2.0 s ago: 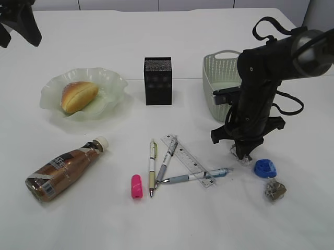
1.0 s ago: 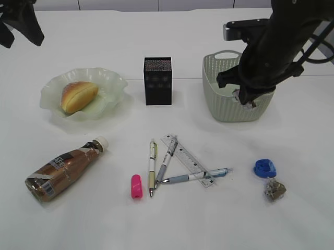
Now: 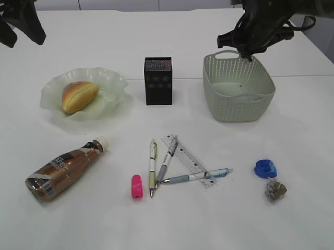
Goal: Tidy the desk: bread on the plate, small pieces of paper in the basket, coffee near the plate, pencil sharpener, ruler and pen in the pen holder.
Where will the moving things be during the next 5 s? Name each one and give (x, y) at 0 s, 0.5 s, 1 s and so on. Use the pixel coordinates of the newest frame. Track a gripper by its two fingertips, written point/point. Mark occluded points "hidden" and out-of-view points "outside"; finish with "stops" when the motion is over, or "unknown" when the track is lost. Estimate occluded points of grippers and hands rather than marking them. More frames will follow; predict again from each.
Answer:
whitish crumpled paper: (246, 55) (245, 67) (236, 98) stops
robot's left gripper: (26, 42)/(50, 39) (26, 42)/(50, 39) (26, 42)/(50, 39) (26, 41)/(50, 39) (31, 42)/(55, 38) (36, 42)/(59, 37) (40, 41)/(63, 36) (21, 31)/(45, 28) outside outside outside
robot's right gripper: (246, 54)/(246, 54) (241, 65)/(249, 64) (237, 56)/(256, 55) (228, 49)/(248, 48) (252, 8)/(276, 9) (300, 66)/(330, 67) (320, 158)/outside (292, 157)/(319, 156) (274, 185)/(298, 183) (268, 184)/(291, 181) (268, 190)/(291, 187)

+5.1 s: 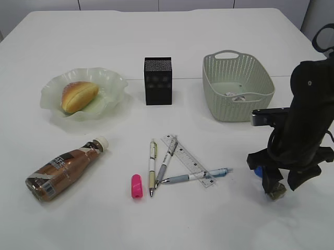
brownish crumpled paper: (275, 190) (275, 190) (276, 190) (276, 191) (276, 193) (277, 194) (280, 198) (282, 193) (279, 146) (271, 89) (252, 47)
robot's right gripper: (268, 191)/(290, 188) (266, 193)/(289, 190) (266, 194)/(288, 191) (265, 195)/(288, 192) (269, 194)/(283, 192) (274, 192)/(276, 192) (279, 198)/(281, 197) (281, 191)/(282, 191) (281, 163)/(283, 163) (270, 78)/(272, 78) (252, 39)/(253, 38)

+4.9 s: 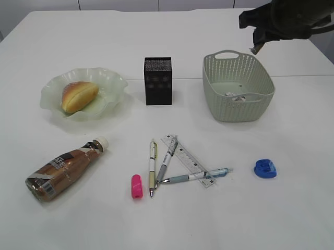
brownish crumpled paper: (257, 46) (235, 51) (241, 55) (235, 87) (222, 84) (216, 82) stops
robot's left gripper: outside outside outside outside outside outside outside outside outside (56, 35)/(79, 38) (66, 106)/(86, 114)
robot's right gripper: (257, 41)/(258, 40) (234, 46)/(236, 45) (241, 51)/(242, 51) (232, 59)/(249, 59) (234, 46)/(254, 47) outside outside outside outside outside outside

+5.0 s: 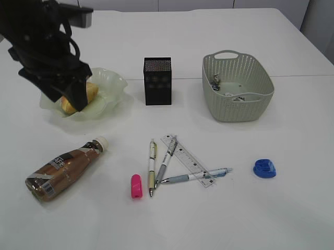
brown coffee bottle: (66, 170) (66, 170) (66, 170) (66, 170) (65, 170) (64, 170) (53, 167) (35, 161) (16, 156) (4, 119) (10, 87)
robot's left gripper: (68, 101)/(88, 109) (68, 137)/(86, 148) (69, 149)/(85, 160) (77, 152)/(97, 163) (78, 157)/(98, 169) (77, 160)/(94, 172) (80, 162)/(88, 168) (78, 142)/(88, 147) (47, 121)/(58, 126) (3, 94)/(18, 98) outside/(14, 61)

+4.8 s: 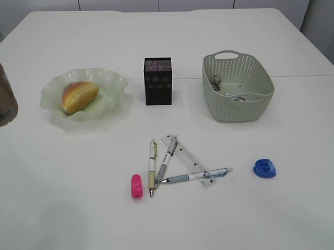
brown coffee bottle: (0, 84) (22, 90) (45, 121) (54, 118) (60, 119) (60, 120) (61, 119) (59, 121) (56, 124) stops
robot's left gripper: outside (25, 75)/(40, 77) (51, 108)/(64, 110) (61, 99)/(73, 102) (66, 110)/(78, 112) (68, 109)/(79, 111) (67, 108)/(81, 111) (59, 110)/(79, 114) (57, 111)/(77, 115) (55, 106)/(76, 109) (48, 88)/(70, 91)

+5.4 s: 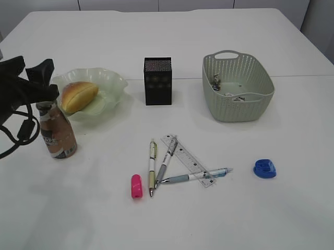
robot's left gripper: (36, 62)/(59, 64) (13, 45)/(39, 47) (8, 71)/(32, 76) outside/(12, 96) outside outside outside outside outside stops
robot's right gripper: outside outside outside outside outside (286, 160)/(320, 164) (269, 153)/(299, 155) (260, 162)/(288, 164) (257, 164)/(284, 167) (248, 170)/(275, 171) (247, 166)/(273, 167)

